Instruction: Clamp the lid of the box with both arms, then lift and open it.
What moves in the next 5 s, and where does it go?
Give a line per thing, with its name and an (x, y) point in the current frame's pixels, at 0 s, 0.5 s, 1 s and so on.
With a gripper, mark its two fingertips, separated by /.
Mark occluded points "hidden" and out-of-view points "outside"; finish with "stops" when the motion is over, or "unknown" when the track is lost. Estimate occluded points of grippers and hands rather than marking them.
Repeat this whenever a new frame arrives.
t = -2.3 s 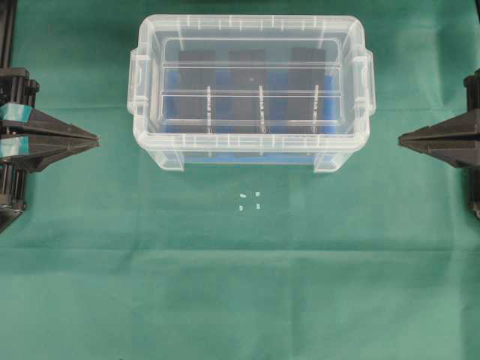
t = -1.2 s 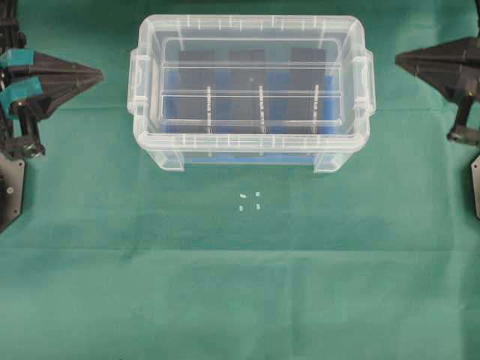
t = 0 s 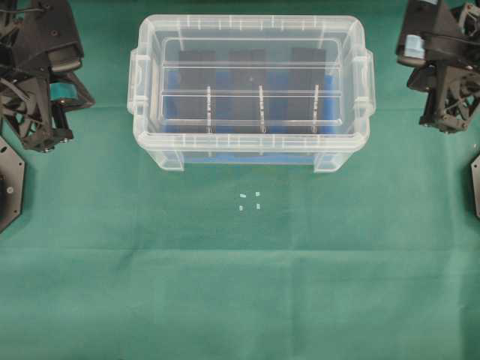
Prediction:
robot's left gripper: (92, 96)/(92, 97) (84, 94)/(84, 95) (91, 95)/(91, 96) (106, 97)/(106, 98) (110, 92)/(110, 92) (112, 91)/(113, 92) (123, 88)/(123, 89) (128, 85)/(128, 86) stops
robot's right gripper: (414, 74)/(415, 72) (413, 73)/(414, 71) (409, 72)/(409, 70) (401, 75)/(402, 73) (399, 79)/(400, 77) (388, 80)/(389, 78) (375, 79)/(376, 77) (371, 79)/(371, 77) (370, 79)/(371, 77) (368, 80)/(369, 78) (366, 82)/(366, 80)

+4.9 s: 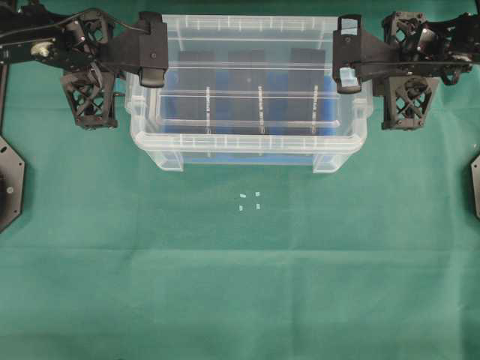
clear plastic lid: (249, 80) (248, 81) (247, 80) (248, 78) (250, 74) (250, 70) (250, 67) (251, 70) (251, 96) (249, 130) (246, 163)
robot's left gripper: (128, 88)/(128, 89) (128, 89)/(128, 89) (127, 90)/(127, 90) (127, 87)/(127, 88) (129, 81)/(128, 82) (125, 79)/(125, 79) (123, 74)/(123, 74) (122, 79)/(122, 80) (122, 104)/(122, 105) (117, 137)/(117, 137) (115, 171)/(115, 172)
robot's right gripper: (366, 82)/(366, 80) (365, 82)/(366, 80) (363, 80)/(364, 78) (365, 76)/(365, 74) (369, 74)/(370, 72) (371, 69)/(371, 67) (373, 63)/(373, 61) (374, 66)/(374, 64) (373, 91)/(373, 89) (369, 120)/(369, 118) (369, 156)/(369, 153)

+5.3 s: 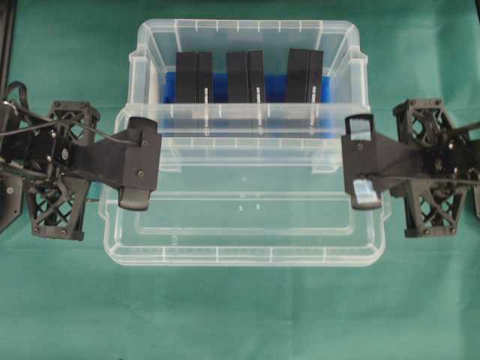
clear plastic lid: (245, 182) (243, 199) (243, 205) (240, 214) (239, 221) (239, 227) (242, 232) (242, 235) stops
robot's left gripper: (113, 183)/(113, 184) (111, 196)/(111, 197) (112, 202)/(112, 203) (109, 210)/(108, 211) (110, 216)/(110, 217) (116, 225)/(116, 226) (127, 230)/(127, 231) (133, 233)/(133, 233) (130, 232)/(130, 233) (123, 227)/(123, 228) (109, 223)/(109, 224)
robot's right gripper: (371, 173)/(371, 170) (372, 190)/(372, 188) (372, 196)/(372, 194) (369, 203)/(369, 201) (365, 210)/(365, 207) (359, 215)/(359, 213) (359, 220)/(359, 218) (353, 227)/(353, 225) (349, 229)/(348, 227) (354, 227)/(354, 225) (369, 222)/(369, 220)

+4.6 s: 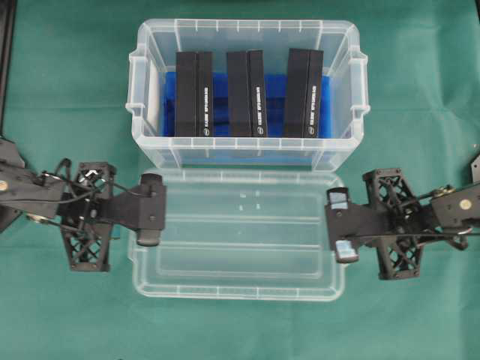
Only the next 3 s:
robot's left gripper: (121, 225)/(121, 226) (109, 223)/(109, 224) (119, 240)/(119, 241) (126, 269)/(125, 270) (131, 270)/(131, 271) (139, 226)/(139, 227) (144, 153)/(144, 154)
robot's right gripper: (356, 226)/(356, 224) (369, 222)/(369, 220) (362, 227)/(362, 225) (362, 240)/(362, 237) (356, 240)/(356, 237) (352, 186)/(352, 183) (357, 98)/(357, 95)

